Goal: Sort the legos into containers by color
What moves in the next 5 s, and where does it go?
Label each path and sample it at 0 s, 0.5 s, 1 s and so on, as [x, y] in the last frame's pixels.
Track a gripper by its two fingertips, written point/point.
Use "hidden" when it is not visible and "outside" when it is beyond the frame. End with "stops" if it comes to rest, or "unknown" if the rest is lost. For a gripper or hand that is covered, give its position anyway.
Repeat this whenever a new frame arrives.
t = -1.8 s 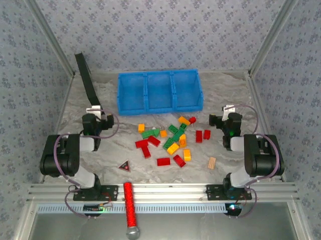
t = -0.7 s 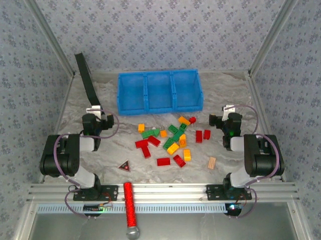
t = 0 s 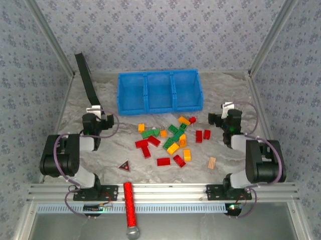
short red brick: [207, 134] [207, 134] [207, 134] [207, 134] [206, 134] [206, 134] [205, 126] [197, 106] [190, 100] [188, 102] [187, 103]
robot's left gripper: [92, 116]/[109, 115] [91, 88]/[111, 88] [103, 94]/[123, 98] [100, 97]/[121, 100] [100, 97]/[121, 101] [100, 97]/[121, 100] [99, 97]/[120, 101] [96, 99]/[117, 102] [95, 100]/[117, 104] [95, 102]/[116, 105] [91, 101]/[113, 104]
robot's right gripper: [212, 113]/[230, 113] [213, 95]/[229, 97] [204, 120]/[216, 124] [200, 129]/[210, 132] [200, 130]/[209, 132] [204, 130]/[209, 132] [204, 127]/[209, 128] [193, 98]/[198, 98] [185, 94]/[190, 94] [184, 100]/[191, 100] [182, 94]/[191, 94]

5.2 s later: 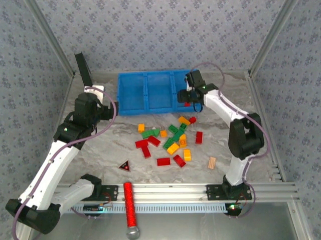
robot's left gripper: [91, 100]/[113, 102] [96, 101]/[117, 103] [96, 101]/[117, 103] [96, 101]/[117, 103] [95, 102]/[116, 104] [101, 111]/[121, 112] [109, 123]/[127, 120] [119, 126]/[136, 125] [125, 127]/[141, 127] [133, 127]/[146, 127] [138, 127]/[143, 127]
robot's right gripper: [181, 98]/[191, 98] [183, 123]/[195, 124] [179, 129]/[188, 130] [180, 126]/[185, 126] [171, 107]/[176, 106] [156, 99]/[160, 97] [156, 104]/[160, 102] [155, 106]/[161, 104] [155, 109]/[162, 107] [154, 101]/[161, 99] [174, 106]/[183, 105]

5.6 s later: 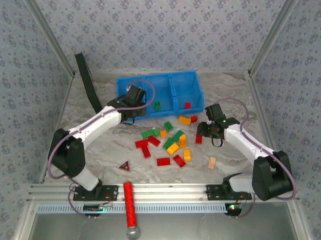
long red brick: [199, 137] [199, 137] [199, 137] [198, 137] [200, 137] hidden [190, 97] [189, 97] [187, 98] hidden hidden
robot's left gripper: [136, 109]/[141, 109] [129, 100]/[134, 100] [132, 107]/[137, 107] [130, 107]/[138, 107] [128, 96]/[138, 95] [116, 92]/[128, 91] [109, 118]/[121, 117] [120, 139]/[132, 138] [129, 144]/[140, 143] [136, 151]/[148, 150] [140, 152]/[151, 151]
robot's right gripper: [200, 131]/[209, 132] [197, 133]/[206, 134] [197, 135]/[205, 137] [195, 137]/[203, 138] [197, 137]/[202, 138] [194, 117]/[199, 118] [189, 96]/[194, 96] [185, 99]/[190, 98] [184, 100]/[190, 100] [183, 100]/[190, 100] [186, 100]/[194, 100]

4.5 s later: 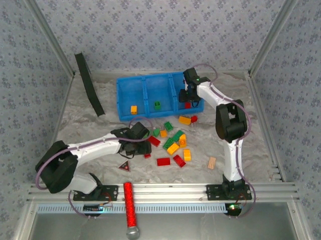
long red brick: [146, 151] [146, 151] hidden hidden hidden hidden hidden hidden hidden [194, 104] [194, 104]
robot's left gripper: [136, 151]/[148, 150] [140, 152]/[151, 151] [141, 152]/[147, 152] [167, 117]/[173, 118] [189, 90]/[194, 91] [187, 93]/[192, 94] [189, 99]/[194, 100] [187, 102]/[196, 104] [187, 99]/[196, 101] [183, 88]/[194, 90] [134, 93]/[147, 94]
robot's right gripper: [183, 100]/[190, 100] [186, 101]/[194, 100] [190, 125]/[199, 125] [192, 147]/[200, 148] [189, 153]/[198, 154] [188, 152]/[197, 153] [188, 153]/[196, 154] [185, 152]/[194, 153] [182, 151]/[190, 152] [186, 149]/[190, 149] [167, 109]/[171, 108]

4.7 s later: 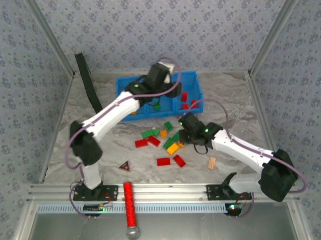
long red brick: [141, 143] [141, 143] [141, 143] [141, 143] [141, 143] [141, 143] [141, 143] [141, 143] [141, 143] [143, 147] [158, 133]
robot's left gripper: [167, 85]/[178, 87] [123, 104]/[136, 104] [114, 133]/[126, 131] [111, 142]/[123, 139] [110, 146]/[122, 142] [119, 144]/[133, 144] [129, 138]/[142, 142] [134, 137]/[146, 143] [139, 140]/[149, 146] [141, 143]/[148, 147] [146, 149]/[151, 151]
robot's right gripper: [183, 137]/[187, 136] [153, 99]/[157, 98] [132, 96]/[135, 94] [130, 105]/[133, 102] [128, 110]/[134, 106] [125, 102]/[132, 98] [141, 104]/[150, 98] [182, 116]/[193, 113] [196, 120]/[207, 119] [199, 119]/[209, 119] [200, 123]/[210, 123]

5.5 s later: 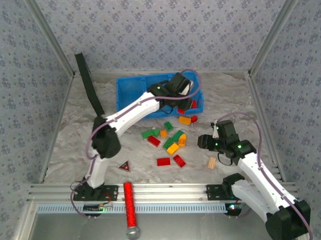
long red brick: [183, 107] [188, 104] hidden hidden [189, 104] stops
robot's left gripper: [182, 102]/[187, 104] [190, 98]/[195, 99] [187, 100]/[194, 102] [186, 101]/[194, 104] [184, 84]/[194, 88] [167, 90]/[178, 95] [151, 91]/[163, 95] [141, 93]/[154, 97] [133, 94]/[146, 97] [116, 100]/[130, 101] [99, 125]/[113, 125]
robot's right gripper: [200, 141]/[209, 142] [198, 144]/[208, 146] [195, 145]/[204, 146] [189, 143]/[199, 145] [182, 139]/[192, 140] [177, 139]/[187, 139] [179, 139]/[185, 139] [178, 139]/[184, 139] [180, 143]/[185, 142] [169, 114]/[175, 112] [129, 98]/[134, 94]

